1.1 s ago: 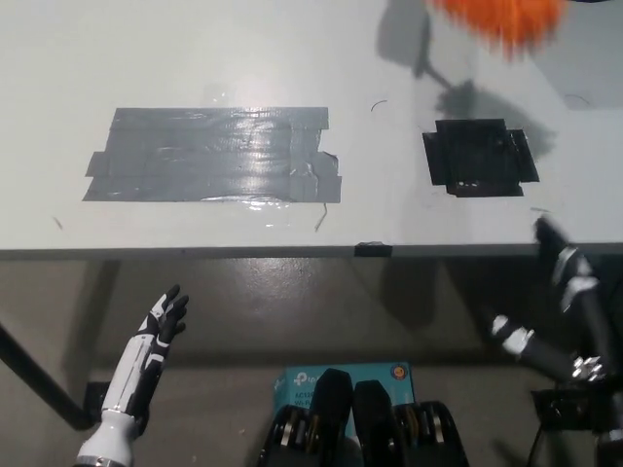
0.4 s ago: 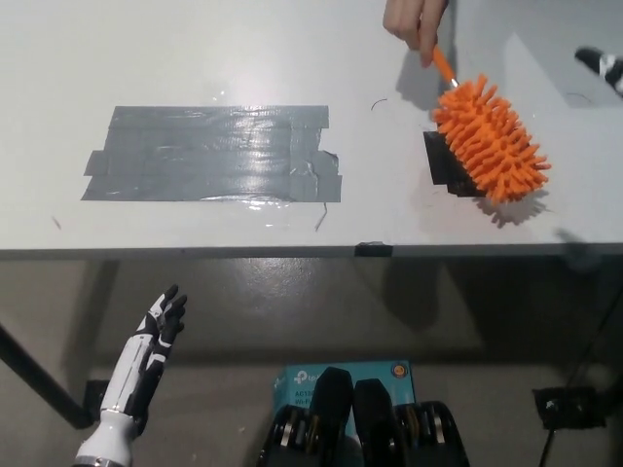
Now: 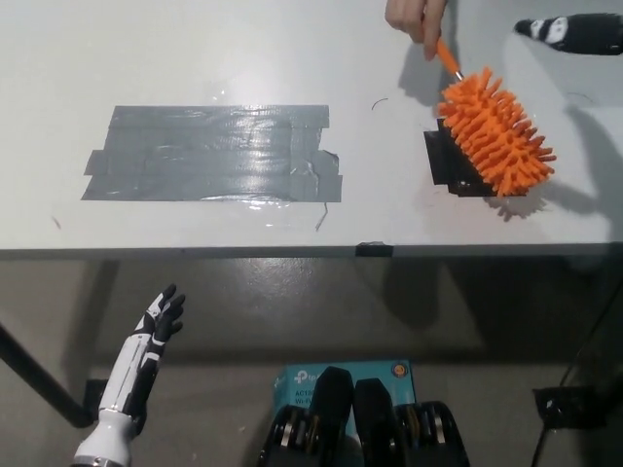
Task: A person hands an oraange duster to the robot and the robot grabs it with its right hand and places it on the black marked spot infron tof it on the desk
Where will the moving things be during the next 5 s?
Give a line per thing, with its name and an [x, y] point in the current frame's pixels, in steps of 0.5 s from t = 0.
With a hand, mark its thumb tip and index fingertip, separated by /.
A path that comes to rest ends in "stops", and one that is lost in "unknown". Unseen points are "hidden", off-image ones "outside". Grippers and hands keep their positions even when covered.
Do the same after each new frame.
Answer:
orange duster: [489, 120] [501, 103] [496, 116] [507, 117] [540, 74] [578, 13] [522, 41] [487, 127] [480, 139] stops
left robot hand: [181, 309]/[174, 285] [178, 306]/[171, 282] [177, 305]/[170, 280] [177, 303]/[170, 279] [177, 303]/[170, 279] [177, 307]/[170, 283] [175, 318]/[168, 294] [173, 331]/[166, 303] [179, 328]/[166, 292] [183, 321]/[168, 286] [178, 303]/[171, 278]
right robot hand: [516, 27]/[594, 0] [475, 112]/[503, 37] [469, 154]/[489, 85] [492, 151]/[509, 97] [521, 96]/[542, 58] [545, 13]/[571, 0] [504, 66]/[526, 8] [472, 140]/[488, 87] [444, 99]/[469, 41] [435, 101]/[472, 33] [471, 216]/[504, 116]
human hand: [439, 36]/[429, 58] [452, 22]/[443, 45] [452, 33]/[443, 54] [454, 47]/[445, 68] outside outside outside outside outside outside outside

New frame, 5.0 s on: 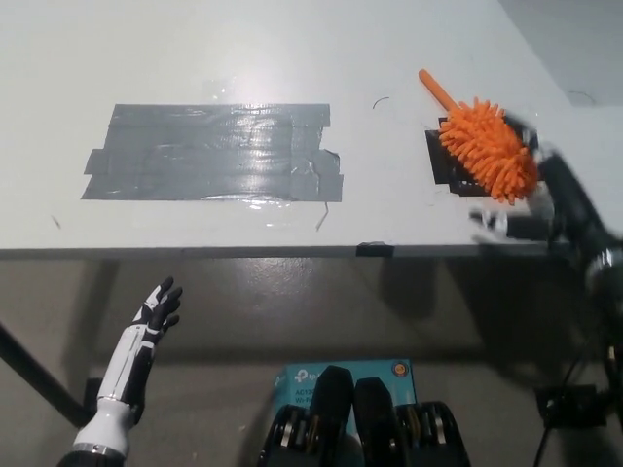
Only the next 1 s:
left robot hand: [178, 303]/[171, 278] [187, 286]/[179, 262] [202, 275]/[194, 250]
right robot hand: [471, 216]/[504, 116] [455, 312]/[507, 203] [445, 335]/[497, 239]

